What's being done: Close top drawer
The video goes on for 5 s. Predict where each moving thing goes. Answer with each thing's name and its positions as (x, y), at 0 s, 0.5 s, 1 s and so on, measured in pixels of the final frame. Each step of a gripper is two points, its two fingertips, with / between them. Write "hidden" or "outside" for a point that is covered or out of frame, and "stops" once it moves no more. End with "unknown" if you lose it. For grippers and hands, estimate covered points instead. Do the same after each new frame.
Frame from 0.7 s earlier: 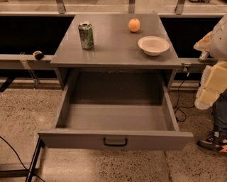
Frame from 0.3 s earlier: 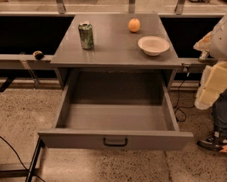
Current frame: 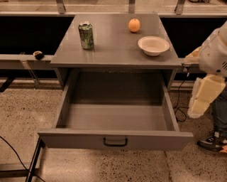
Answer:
grey top drawer: (116, 112) (116, 112) (116, 112) (116, 112) (116, 112) (116, 111) (116, 109) (116, 104) (116, 98) (116, 90) (116, 89)
robot gripper with yellow fingers: (185, 60)/(193, 115) (169, 91)/(178, 137) (160, 118)/(165, 143) (155, 137)/(155, 143) (154, 141)/(154, 145) (149, 141)/(150, 144) (142, 135)/(142, 138) (137, 127)/(137, 130) (134, 116)/(134, 120) (132, 106)/(132, 109) (134, 107)/(133, 110)

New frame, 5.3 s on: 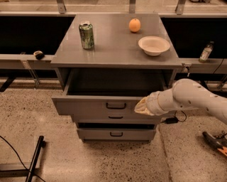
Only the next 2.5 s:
grey top drawer: (116, 89) (116, 87) (116, 84) (116, 81) stops
robot gripper with yellow fingers: (135, 108)/(135, 111) (139, 106)/(139, 109) (141, 100)/(141, 103) (143, 95)/(142, 98) (144, 93)/(144, 96) (145, 92)/(145, 95)

